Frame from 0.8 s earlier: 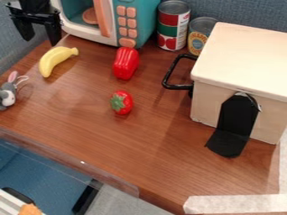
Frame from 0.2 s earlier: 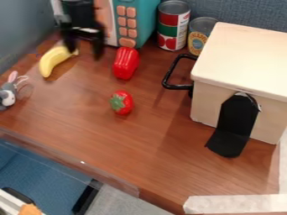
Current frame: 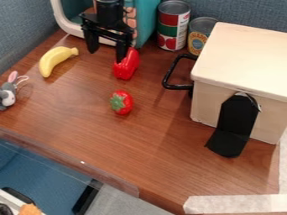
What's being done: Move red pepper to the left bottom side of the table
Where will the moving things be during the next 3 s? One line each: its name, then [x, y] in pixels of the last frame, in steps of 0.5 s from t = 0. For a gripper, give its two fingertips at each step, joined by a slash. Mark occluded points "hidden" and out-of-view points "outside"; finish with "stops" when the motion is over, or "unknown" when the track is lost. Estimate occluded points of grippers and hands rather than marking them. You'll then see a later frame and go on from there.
red bell pepper: [126, 63] [126, 63] [123, 63] [110, 60] [68, 84] [45, 105] [42, 114]
black robot gripper: [92, 53]/[119, 62] [104, 56]/[131, 68] [107, 63]/[132, 72] [96, 64]/[120, 72] [51, 86]/[77, 96] [26, 106]/[53, 117] [22, 114]/[48, 126]

